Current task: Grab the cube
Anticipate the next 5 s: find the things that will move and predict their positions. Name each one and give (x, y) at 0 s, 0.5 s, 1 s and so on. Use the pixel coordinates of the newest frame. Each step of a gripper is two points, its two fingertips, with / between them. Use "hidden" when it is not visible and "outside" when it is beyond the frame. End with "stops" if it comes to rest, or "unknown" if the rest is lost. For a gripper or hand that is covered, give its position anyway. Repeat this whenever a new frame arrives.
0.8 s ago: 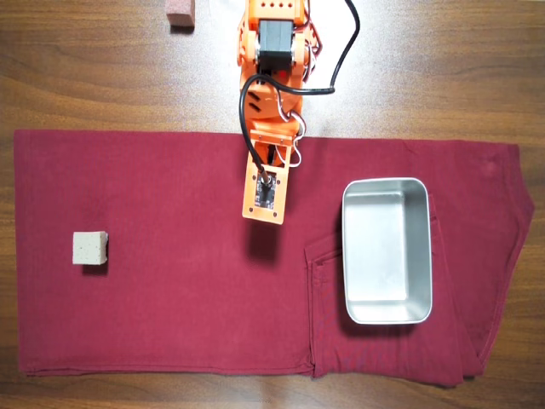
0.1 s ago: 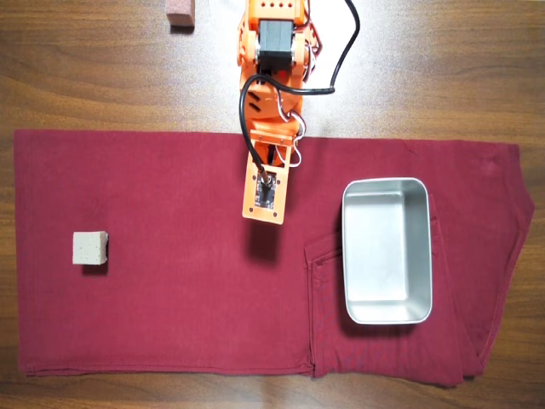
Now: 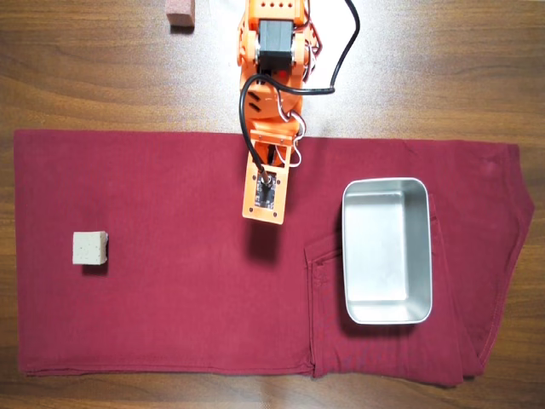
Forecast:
beige cube: (89, 248) (89, 248) (89, 248) (89, 248) hidden hidden hidden (381, 249) hidden hidden hidden
orange robot gripper: (266, 189)/(272, 190) (250, 200)/(261, 204) (200, 216)/(226, 236) (95, 235)/(134, 289) (80, 236)/(111, 288) (75, 246)/(97, 280) (309, 276)/(341, 277) (365, 258)/(399, 250) (364, 245)/(398, 236) (367, 242)/(460, 222) (364, 254)/(399, 247)

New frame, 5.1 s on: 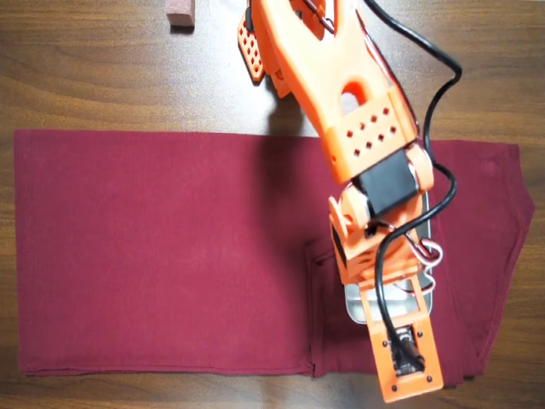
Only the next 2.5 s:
orange robot gripper: (363, 257)/(380, 254) (298, 229)/(309, 228) (259, 202)/(267, 203) (260, 187)/(267, 188) stops

